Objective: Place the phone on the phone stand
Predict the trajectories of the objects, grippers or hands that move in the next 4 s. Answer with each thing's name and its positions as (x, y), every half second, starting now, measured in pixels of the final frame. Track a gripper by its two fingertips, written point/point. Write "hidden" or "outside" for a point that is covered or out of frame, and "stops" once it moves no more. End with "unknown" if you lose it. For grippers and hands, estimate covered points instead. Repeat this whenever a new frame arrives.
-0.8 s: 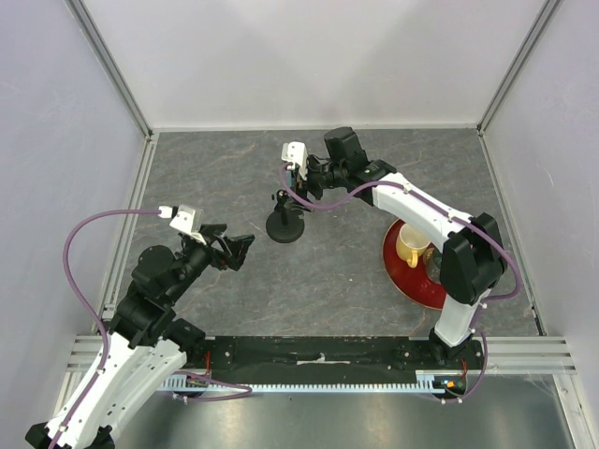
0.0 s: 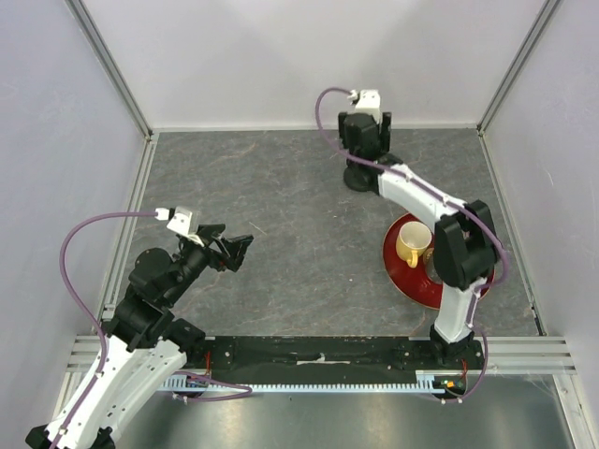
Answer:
black phone stand with round base: (360, 164) (391, 138) hidden hidden hidden hidden (470, 136) stops
robot's left gripper: (226, 225)/(251, 234) (230, 227)/(255, 239) (234, 229)/(258, 242) (235, 231)/(259, 243) (235, 230)/(258, 243) (230, 228)/(255, 239) stops
robot's right gripper: (354, 130)/(382, 130) (411, 99)/(435, 108) (452, 96)/(474, 106) (480, 92)/(500, 105) (478, 91)/(500, 105) (476, 98)/(499, 113) (474, 99)/(501, 114) (426, 151)/(459, 163) (447, 229)/(476, 224)

